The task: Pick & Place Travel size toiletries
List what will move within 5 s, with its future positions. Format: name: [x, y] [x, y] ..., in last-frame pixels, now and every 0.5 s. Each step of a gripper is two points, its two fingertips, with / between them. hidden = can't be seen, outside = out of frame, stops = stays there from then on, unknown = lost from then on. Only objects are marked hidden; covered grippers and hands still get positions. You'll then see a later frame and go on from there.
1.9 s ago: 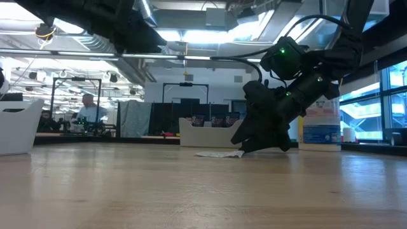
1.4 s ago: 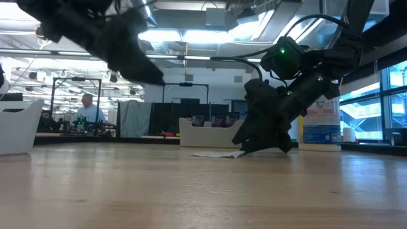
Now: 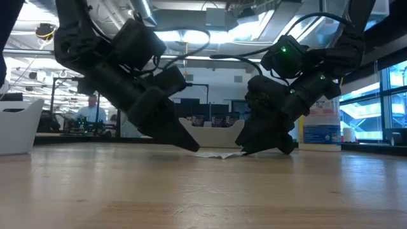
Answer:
robot's left gripper: [198, 150]/[199, 150] [197, 151]/[200, 150] [196, 149]/[200, 150] [199, 160]/[206, 165] stops
robot's right gripper: [244, 152]/[249, 161] [244, 151]/[249, 161] [246, 151]/[250, 160] [246, 151]/[250, 161] [254, 154]/[255, 160] [274, 138]/[271, 143] [259, 134]/[254, 127] [250, 157]/[243, 140] [250, 157]/[245, 144] [253, 162]/[245, 147] [252, 158]/[246, 146]

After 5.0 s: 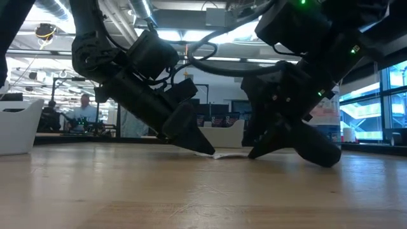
flat white wipe packet: [229, 154] [228, 154] [226, 154] [225, 153] [224, 151] [223, 149] [228, 128] [231, 113] [228, 112] [225, 109] [222, 107]
flat white wipe packet: [220, 154] [220, 154] [220, 154] [220, 154] [220, 154] [220, 154] [205, 154] [194, 154] stops
robot's left gripper: [199, 164]/[206, 167] [199, 163]/[206, 167] [201, 162]/[209, 165] [202, 164]/[209, 167] [202, 165]/[209, 167] [202, 164]/[208, 168] [188, 142]/[188, 146] [195, 125]/[191, 131] [208, 101]/[205, 107] [210, 98]/[208, 102] [210, 98]/[210, 99]
robot's right gripper: [252, 158]/[246, 146] [250, 156]/[245, 146] [248, 160]/[243, 149] [242, 158]/[238, 149] [236, 155]/[234, 151] [235, 154]/[235, 153] [244, 127]/[244, 127] [246, 120]/[246, 120] [235, 115]/[235, 115] [230, 113]/[230, 113] [230, 113]/[230, 113]

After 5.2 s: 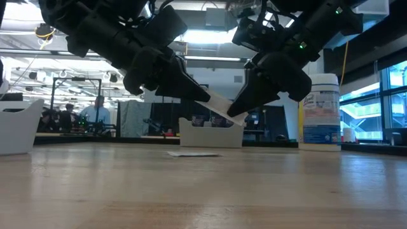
flat white wipe packet: [221, 106] [211, 103] [194, 98] [117, 56] [52, 40] hidden hidden [8, 88] hidden hidden hidden
robot's left gripper: [210, 99]/[210, 99] [210, 99]/[210, 99] [185, 92]/[185, 92] [107, 40]/[107, 40] [16, 18]/[16, 18] outside outside outside outside outside outside
robot's right gripper: [230, 113]/[230, 113] [231, 113]/[231, 113] [257, 118]/[256, 114] [262, 108]/[260, 105] [261, 108]/[260, 106] [261, 108]/[260, 106] [258, 106]/[258, 105] [258, 106]/[257, 105] [259, 107]/[259, 106] [257, 105]/[257, 105] [256, 104]/[256, 104]

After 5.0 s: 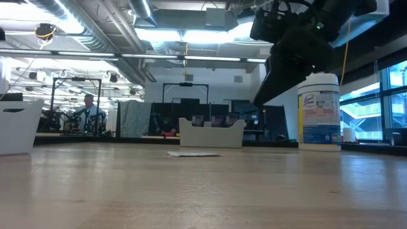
robot's left gripper: outside [47, 18]/[27, 14] [129, 39]/[126, 41] [156, 65]/[155, 67] [164, 94]/[165, 96] [163, 101]/[164, 102] [171, 113]/[172, 115] [175, 150]/[177, 154] [176, 152]/[178, 155] [181, 152]/[182, 154] [181, 151]/[183, 154]
robot's right gripper: [256, 104]/[255, 104] [247, 96]/[247, 97] [238, 94]/[235, 92] [237, 140]/[230, 128] [222, 157]/[219, 145] [221, 157]/[221, 148] [220, 155]/[219, 151] [220, 157]/[219, 149] [220, 156]/[219, 148] [220, 156]/[219, 150] [217, 155]/[215, 150]

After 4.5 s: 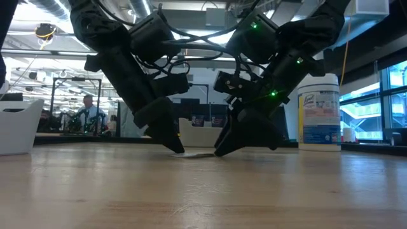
flat white wipe packet: [194, 155] [196, 151] [199, 147] [202, 137] [204, 103] [207, 69] [208, 37] [206, 10] [203, 7] [201, 5] [198, 3]
robot's left gripper: [181, 152]/[182, 154] [181, 151]/[183, 154] [181, 151]/[183, 154] [165, 143]/[163, 146] [154, 83]/[149, 87] [164, 58]/[160, 63] [179, 32]/[173, 35] [186, 2]/[177, 3] outside outside outside
robot's right gripper: [220, 156]/[219, 150] [217, 155]/[215, 150] [216, 153]/[216, 152] [218, 154]/[218, 154] [221, 127]/[221, 127] [226, 83]/[226, 83] [227, 68]/[227, 68] [222, 27]/[222, 27] [221, 28]/[221, 28] [212, 13]/[212, 13] [215, 20]/[215, 20]

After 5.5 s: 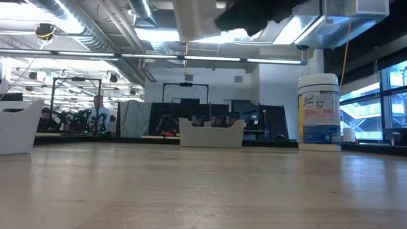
flat white wipe packet: [197, 8] [137, 15] [64, 13] hidden hidden hidden hidden hidden hidden hidden hidden
robot's left gripper: outside outside outside outside outside outside outside outside outside outside [136, 14]/[135, 10]
robot's right gripper: [218, 21]/[216, 23] [260, 57]/[253, 65] [264, 68]/[260, 73] [260, 71]/[257, 74] [258, 72]/[256, 75] [258, 72]/[256, 75] [258, 73]/[256, 75] [259, 74]/[257, 75] [260, 74]/[256, 75] [265, 73]/[261, 75] [251, 54]/[251, 54]

